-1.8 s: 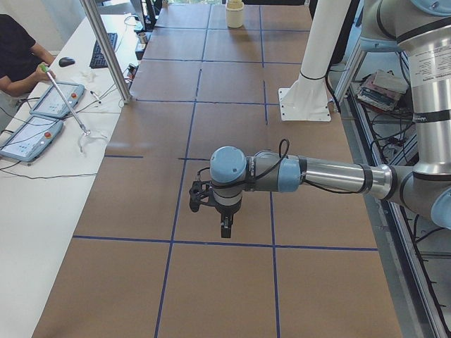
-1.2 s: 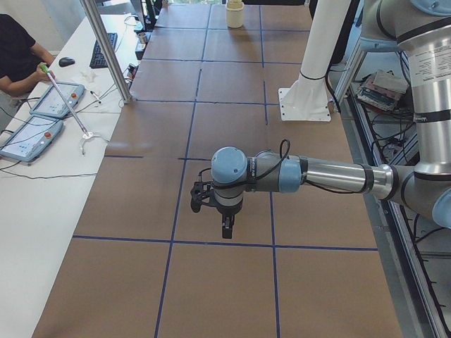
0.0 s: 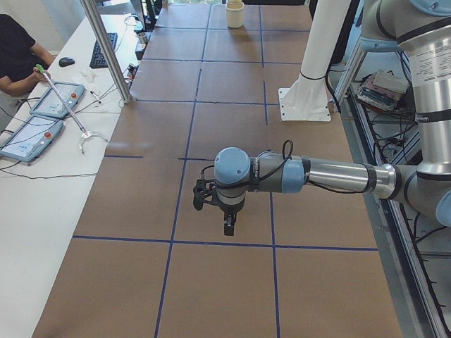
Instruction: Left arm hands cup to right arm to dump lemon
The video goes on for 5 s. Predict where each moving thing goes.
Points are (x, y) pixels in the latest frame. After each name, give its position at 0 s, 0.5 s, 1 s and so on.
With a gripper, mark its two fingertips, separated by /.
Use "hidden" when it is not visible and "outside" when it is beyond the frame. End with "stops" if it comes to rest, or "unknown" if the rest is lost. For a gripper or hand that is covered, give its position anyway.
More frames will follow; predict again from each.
white mug: hidden hidden (226, 187) (226, 187) (226, 187) (225, 183) (221, 171) (217, 160) (211, 133) (205, 104) (199, 82)
robot's left gripper: (229, 230)/(232, 205) (229, 212)/(230, 188) (228, 202)/(230, 181) (227, 200)/(229, 181) (224, 199)/(226, 181) (226, 197)/(228, 186) (226, 186)/(226, 185) (213, 147)/(213, 147) (216, 108)/(216, 107) (206, 90)/(206, 90) (199, 81)/(199, 80)
robot's right gripper: (244, 4)/outside (244, 4)/outside (243, 5)/outside (243, 5)/(240, 1) (242, 6)/(239, 1) (242, 6)/(239, 1) (242, 5)/(239, 1) (234, 9)/(230, 5) (219, 22)/(214, 18) (211, 45)/(205, 38) (212, 62)/(205, 54)

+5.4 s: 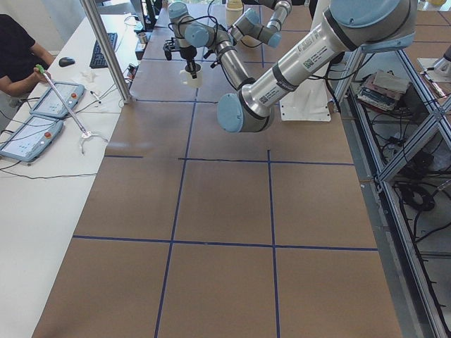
white mug: (192, 76) (196, 74) (200, 71) (203, 69) (204, 68) (206, 66) (208, 63) (212, 53) (220, 29) (227, 10) (233, 7)
robot's left gripper: (194, 78)/(194, 77) (195, 72)/(195, 72) (202, 72)/(202, 71) (205, 71)/(205, 71) (208, 70)/(208, 69) (208, 69)/(208, 68) (205, 67)/(203, 56) (200, 63)/(197, 50) stops
robot's right gripper: (210, 71)/(204, 62) (208, 75)/(203, 66) (208, 76)/(203, 67) (208, 77)/(202, 67) (207, 78)/(202, 68) (207, 79)/(203, 70) (209, 81)/(204, 71) (211, 62)/(207, 53) (221, 33)/(219, 26) (229, 17)/(227, 14) (241, 6)/(239, 7)

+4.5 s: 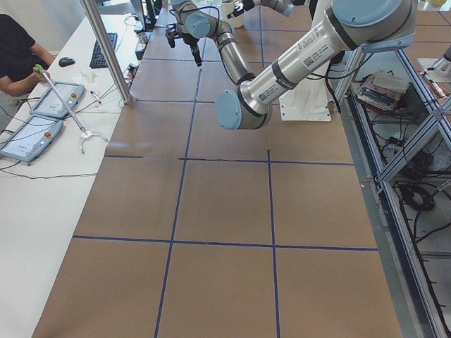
white mug: (227, 10) (233, 6) (239, 3) (238, 3) (238, 2) (237, 1) hidden hidden hidden (233, 2) (227, 3)
robot's right gripper: (230, 16)/(228, 13) (241, 5)/(240, 7) (239, 3)/(240, 10) (236, 1)/(238, 10) outside/(236, 8) outside/(236, 6) outside/(238, 1) outside outside outside/(236, 4) outside/(226, 11)

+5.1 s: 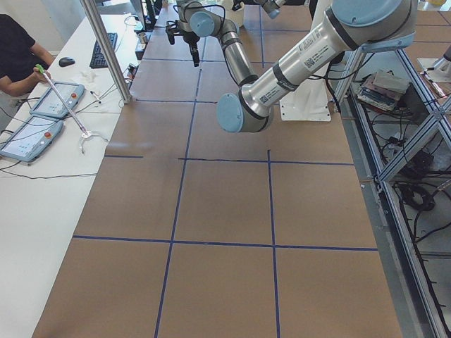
white mug: (225, 4) hidden hidden hidden hidden (192, 61) (193, 61) (193, 61) (192, 59) (192, 57) (191, 55)
robot's left gripper: (197, 67)/(193, 54) (197, 67)/(194, 54) (197, 67)/(194, 53) (196, 61)/(193, 48) (196, 59)/(192, 47) (196, 62)/(191, 51) (198, 65)/(194, 56) (200, 64)/(197, 57) (199, 62)/(198, 62) (199, 62)/(199, 61) (196, 55)/(195, 55)
robot's right gripper: (221, 1)/(223, 12) (204, 13)/(205, 18) (193, 38)/(193, 37) (192, 61)/(192, 55) (192, 73)/(192, 65) (193, 74)/(192, 65) (193, 73)/(192, 64) (193, 74)/(192, 64) (194, 74)/(192, 64) (196, 76)/(195, 65) (198, 82)/(196, 71)

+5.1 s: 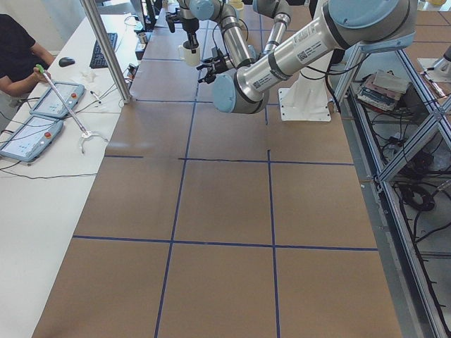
white mug: (191, 54) (194, 68) (198, 102) (205, 137) (211, 171) (214, 182) (217, 189) (217, 190) (218, 191) (218, 192) hidden
robot's left gripper: (194, 54)/(194, 53) (196, 69)/(196, 68) (202, 109)/(202, 108) (213, 150)/(213, 150) (215, 178)/(215, 177) (219, 190)/(219, 189) (221, 193)/(221, 192) (222, 197)/(219, 188) (227, 184)/(223, 165) (220, 176)/(221, 155) (219, 196)/(225, 174)
robot's right gripper: (198, 83)/(197, 71) (201, 82)/(198, 71) (208, 63)/(205, 54) (215, 37)/(212, 30) (220, 14)/(216, 8) (222, 7)/(219, 2) (222, 7)/(219, 2) (222, 7)/(219, 2) (224, 7)/(221, 2) (230, 9)/(228, 5) (236, 10)/(234, 6)

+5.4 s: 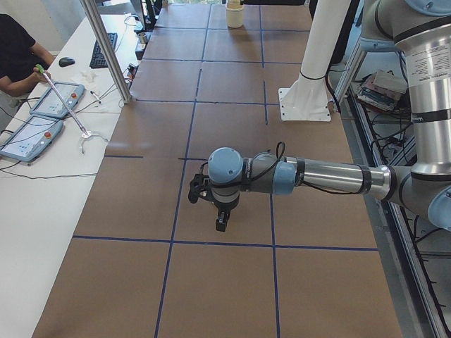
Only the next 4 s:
robot's left gripper: (223, 224)/(229, 200) (229, 240)/(232, 214) (229, 238)/(231, 212) (229, 240)/(230, 214) (226, 235)/(229, 209) stops

